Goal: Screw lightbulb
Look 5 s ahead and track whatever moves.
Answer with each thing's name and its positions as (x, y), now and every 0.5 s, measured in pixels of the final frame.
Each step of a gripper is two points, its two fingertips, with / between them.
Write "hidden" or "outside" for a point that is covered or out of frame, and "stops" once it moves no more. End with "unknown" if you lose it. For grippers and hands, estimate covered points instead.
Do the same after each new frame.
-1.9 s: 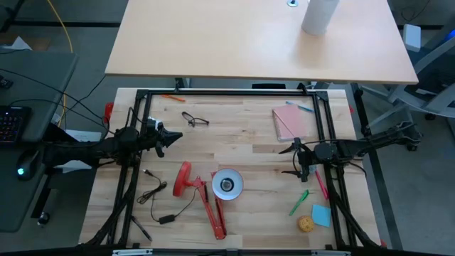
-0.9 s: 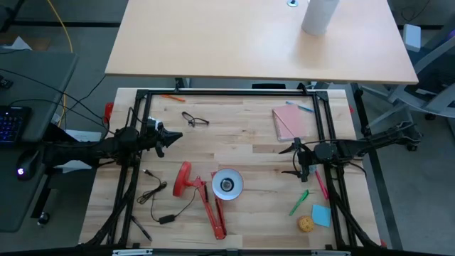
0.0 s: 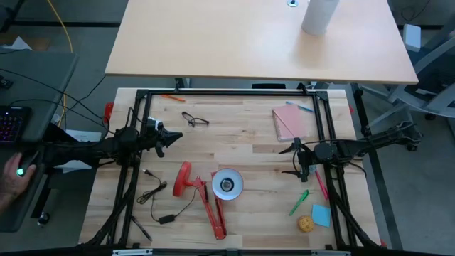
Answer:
robot's left gripper: (182, 135)/(182, 135) (182, 135)/(182, 135) (182, 135)/(182, 135) (182, 135)/(182, 135) (182, 135)/(182, 135) (182, 135)/(182, 135) (182, 135)/(182, 135) (181, 132)/(181, 132) (184, 105)/(184, 105) (178, 88)/(178, 88) (177, 92)/(177, 92)
robot's right gripper: (281, 171)/(278, 154) (281, 171)/(278, 154) (281, 171)/(278, 154) (281, 171)/(278, 154) (281, 171)/(278, 154) (281, 171)/(278, 154) (281, 171)/(278, 154) (281, 171)/(278, 154) (281, 171)/(278, 154) (281, 170)/(278, 153) (292, 140)/(287, 127)

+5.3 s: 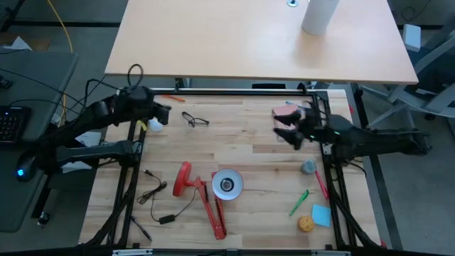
white light bulb: (155, 124) hidden (155, 124) (155, 124) (155, 124) (158, 122) (160, 122) (165, 122) (167, 121) (172, 115) (177, 110)
robot's left gripper: (169, 108)/(170, 108) (156, 118)/(164, 121) (151, 120)/(161, 117) (151, 130)/(159, 123) (147, 125)/(155, 118) (153, 124)/(161, 118) (158, 126)/(165, 118) (161, 127)/(166, 118) (163, 124)/(167, 118) (168, 105)/(171, 102) (177, 97)/(181, 94)
robot's right gripper: (271, 128)/(272, 117) (249, 122)/(254, 114) (250, 132)/(257, 123) (251, 133)/(259, 124) (251, 133)/(259, 124) (251, 131)/(260, 122) (251, 131)/(260, 122) (253, 132)/(261, 122) (253, 133)/(261, 123) (249, 128)/(256, 118) (249, 128)/(256, 118)

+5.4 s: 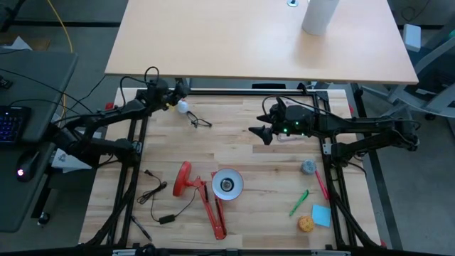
white light bulb: (181, 105) (183, 105) (184, 103) (184, 98) (185, 92) (190, 102) (207, 121) (222, 120) (224, 118) stops
robot's left gripper: (182, 95)/(190, 90) (176, 102)/(187, 97) (177, 109)/(188, 103) (178, 111)/(187, 105) (182, 103)/(189, 101) (190, 110)/(193, 111) (208, 124)/(209, 133) (219, 115)/(218, 127) (222, 111)/(221, 123) stops
robot's right gripper: (249, 128)/(256, 119) (250, 126)/(258, 116) (250, 125)/(258, 116) (250, 126)/(258, 117) (250, 126)/(257, 117) (248, 119)/(250, 110) (240, 129)/(240, 120) (232, 123)/(235, 110) (228, 123)/(231, 109) (229, 119)/(231, 110) (230, 118)/(230, 113)

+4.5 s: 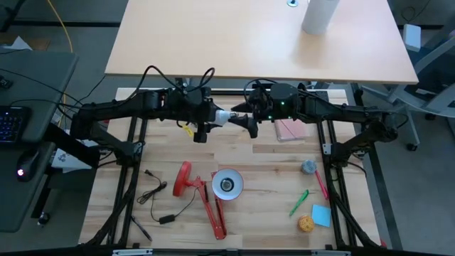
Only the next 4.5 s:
white light bulb: (225, 117) (224, 115) (224, 115) (223, 114) (223, 114) (225, 114) (229, 114) (229, 113) (230, 110) (229, 105)
robot's left gripper: (222, 111)/(222, 123) (223, 110)/(222, 122) (222, 110)/(222, 122) (221, 108)/(221, 122) (219, 108)/(219, 119) (225, 108)/(224, 119) (227, 107)/(226, 118) (227, 107)/(227, 118) (221, 107)/(220, 122) (196, 95)/(201, 108)
robot's right gripper: (229, 119)/(231, 110) (230, 118)/(230, 113) (230, 118)/(231, 115) (232, 118)/(232, 116) (234, 119)/(237, 106) (231, 117)/(233, 102) (230, 119)/(233, 105) (231, 116)/(232, 109) (232, 115)/(233, 109) (233, 107)/(235, 101)

